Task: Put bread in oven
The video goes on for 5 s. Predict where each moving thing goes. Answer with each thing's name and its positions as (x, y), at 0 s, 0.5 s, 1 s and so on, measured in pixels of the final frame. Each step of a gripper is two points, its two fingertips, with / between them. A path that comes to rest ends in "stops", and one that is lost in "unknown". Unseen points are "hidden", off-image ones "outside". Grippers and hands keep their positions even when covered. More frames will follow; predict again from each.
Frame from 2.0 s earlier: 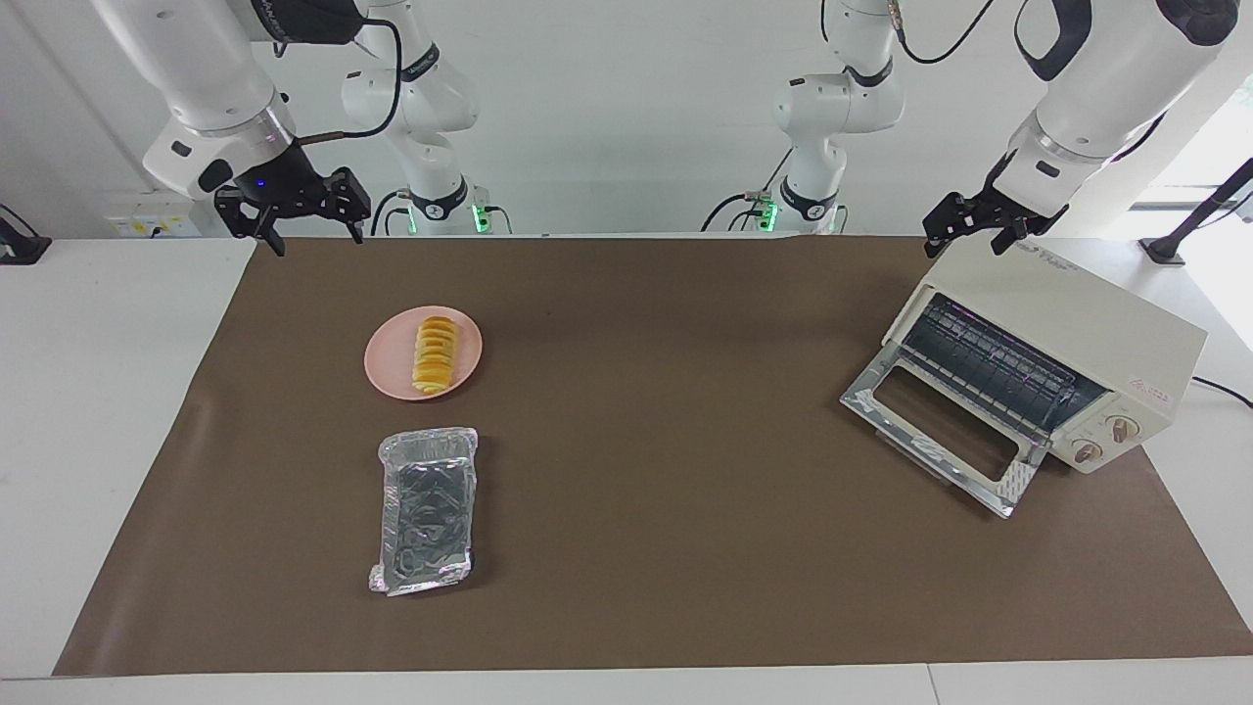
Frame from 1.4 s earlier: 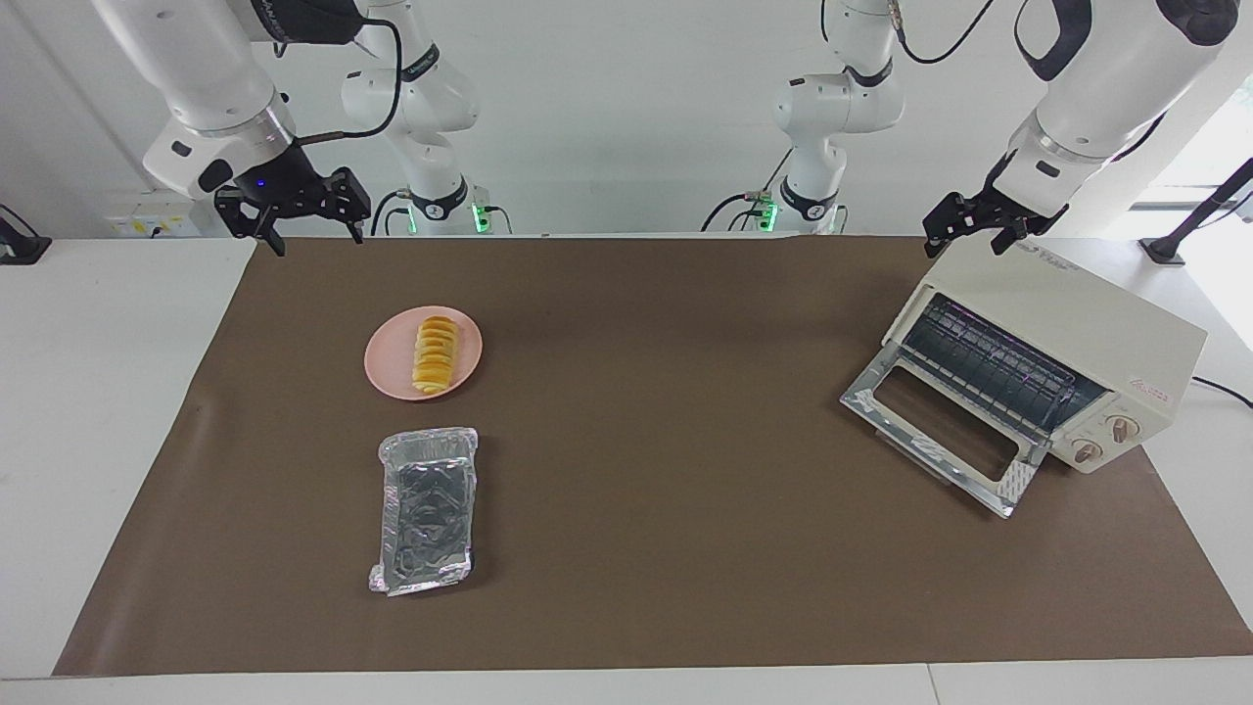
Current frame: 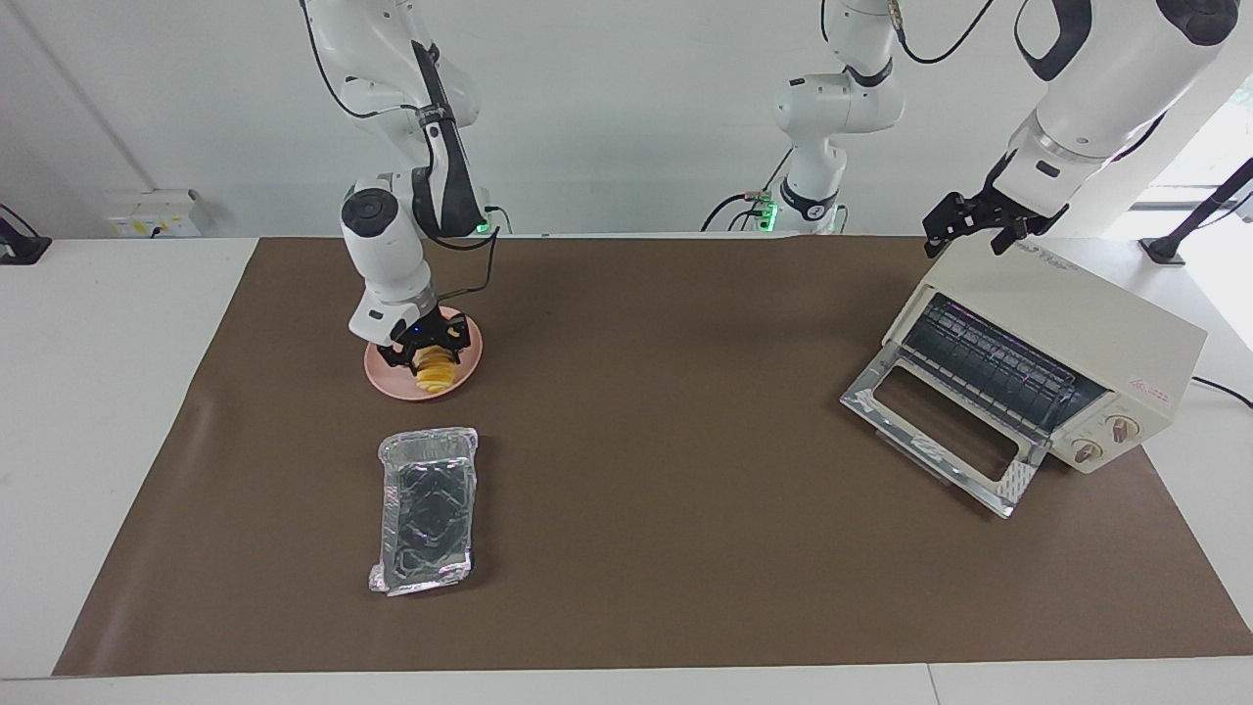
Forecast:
yellow bread loaf: (435, 352) (434, 356) (417, 395) (434, 464) (437, 494) (424, 490) (426, 484) (425, 467) (558, 403) (655, 375) (667, 389)
aluminium foil tray: (427, 509) (427, 509) (427, 509) (427, 509) (422, 504) (421, 499) (422, 493) (426, 474) (562, 408) (661, 379) (671, 391)
robot's right gripper: (415, 373)/(457, 361) (429, 366)/(439, 363) (407, 393)/(413, 391) (421, 505)/(428, 502) (416, 506)/(442, 498) (354, 506)/(417, 488) (348, 531)/(395, 517) (371, 505)/(372, 505) (506, 418)/(507, 418) (644, 400)/(645, 400) (635, 401)/(644, 400)

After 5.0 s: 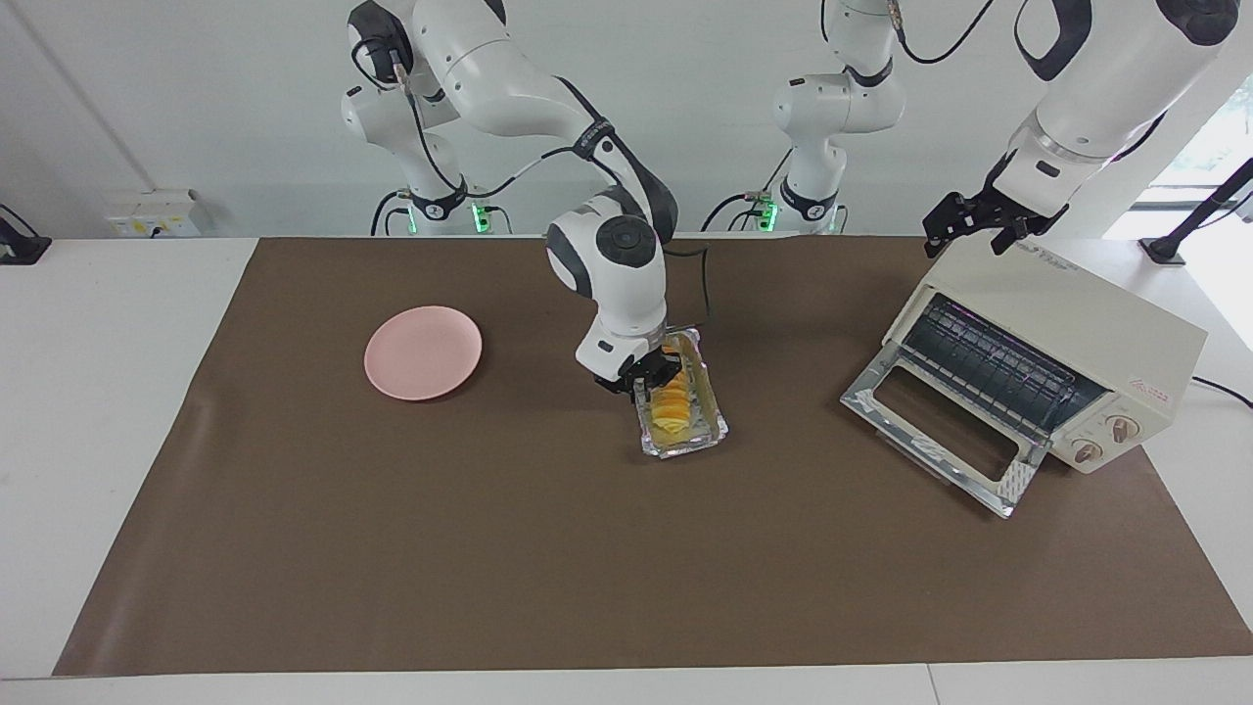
yellow bread loaf: (668, 390) (668, 390) (668, 390) (668, 390) (668, 390) (668, 390) (668, 390) (670, 393) (692, 401) (793, 412) (875, 419)
aluminium foil tray: (671, 392) (671, 392) (671, 392) (671, 392) (671, 392) (671, 392) (671, 392) (676, 393) (701, 399) (806, 412) (893, 422)
robot's left gripper: (935, 251)/(996, 248) (935, 251)/(996, 248) (837, 266)/(904, 268) (638, 346)/(697, 345) (596, 368)/(648, 361) (604, 380)/(644, 372) (608, 396)/(642, 390) (630, 397)/(632, 397) (650, 403)/(651, 403) (757, 427)/(758, 427) (854, 437)/(855, 436)
robot's right gripper: (634, 400)/(645, 399) (530, 373)/(590, 372) (320, 330)/(395, 321) (207, 248)/(283, 238) (226, 231)/(301, 226) (284, 268)/(357, 261) (283, 258)/(357, 251) stops

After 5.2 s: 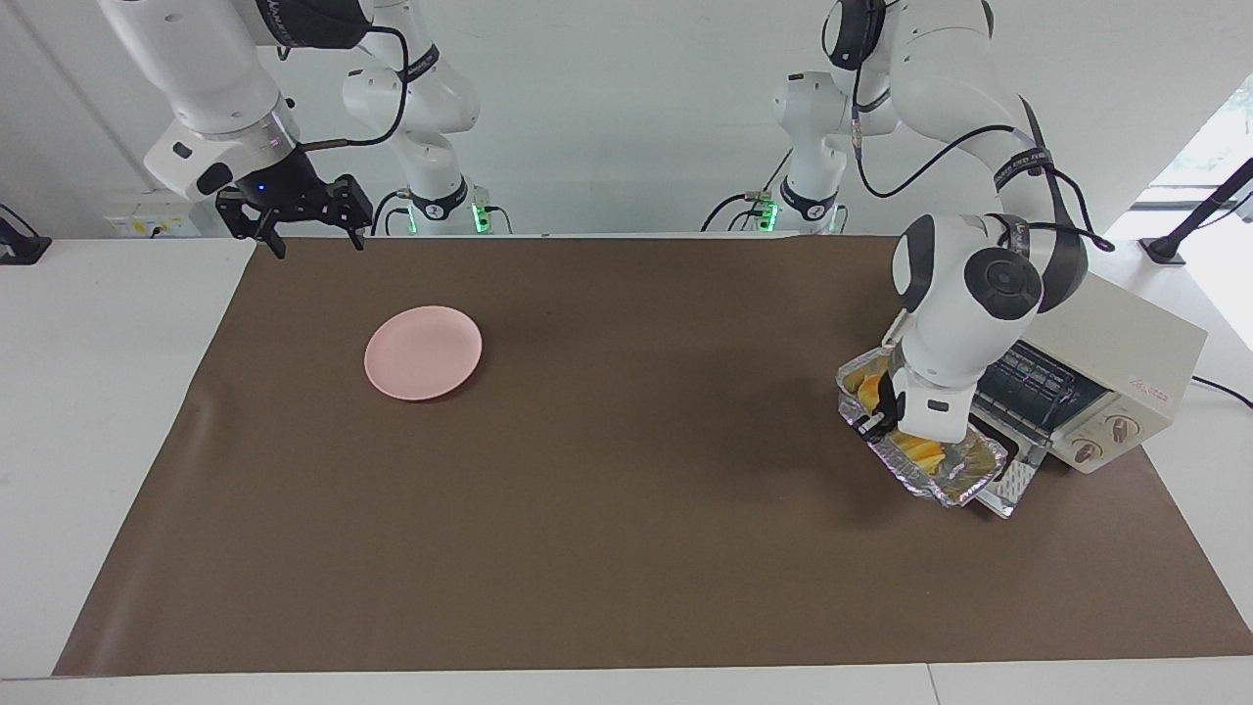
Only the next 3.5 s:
yellow bread loaf: (899, 421) (964, 408) (979, 384) (983, 368) stops
aluminium foil tray: (918, 425) (982, 412) (994, 388) (997, 374) stops
robot's left gripper: (874, 439)/(875, 438) (945, 432)/(946, 431) (962, 402)/(963, 401) (978, 387)/(979, 386) (975, 395)/(989, 377) (993, 417)/(1022, 378) (996, 387)/(1037, 354) (1000, 259)/(1066, 254)

